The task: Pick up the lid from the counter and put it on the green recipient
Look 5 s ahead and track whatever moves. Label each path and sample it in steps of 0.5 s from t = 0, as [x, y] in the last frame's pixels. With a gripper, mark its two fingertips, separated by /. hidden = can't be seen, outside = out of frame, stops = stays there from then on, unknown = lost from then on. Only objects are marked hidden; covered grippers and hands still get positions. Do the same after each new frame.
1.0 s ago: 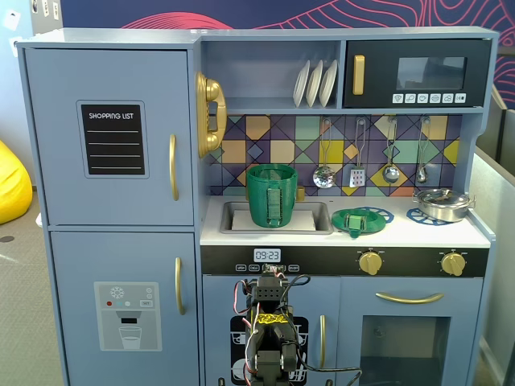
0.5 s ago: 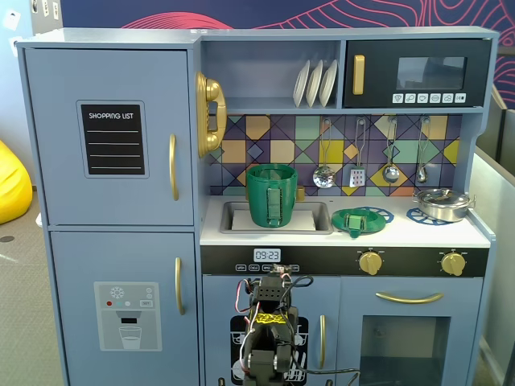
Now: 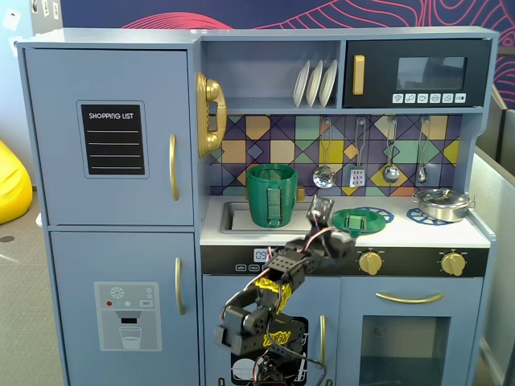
green round lid: [359, 221] [359, 221] [359, 221] [358, 221] [344, 208] [316, 176] [287, 159] [274, 166] [273, 170] stops
black robot gripper: [335, 231]/[355, 240] [348, 224]/[369, 231] [350, 221]/[369, 224] [350, 219]/[364, 221] [337, 206]/[349, 207] [309, 176]/[321, 177] [282, 158]/[295, 159] [271, 164]/[284, 165] [270, 168]/[286, 169] [270, 172]/[291, 173] [268, 189]/[282, 190]

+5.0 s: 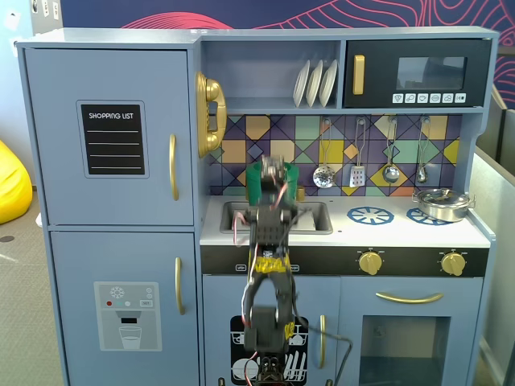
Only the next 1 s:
black robot gripper: [268, 189]/[282, 190] [278, 271]/[284, 272] [272, 277]/[277, 277]

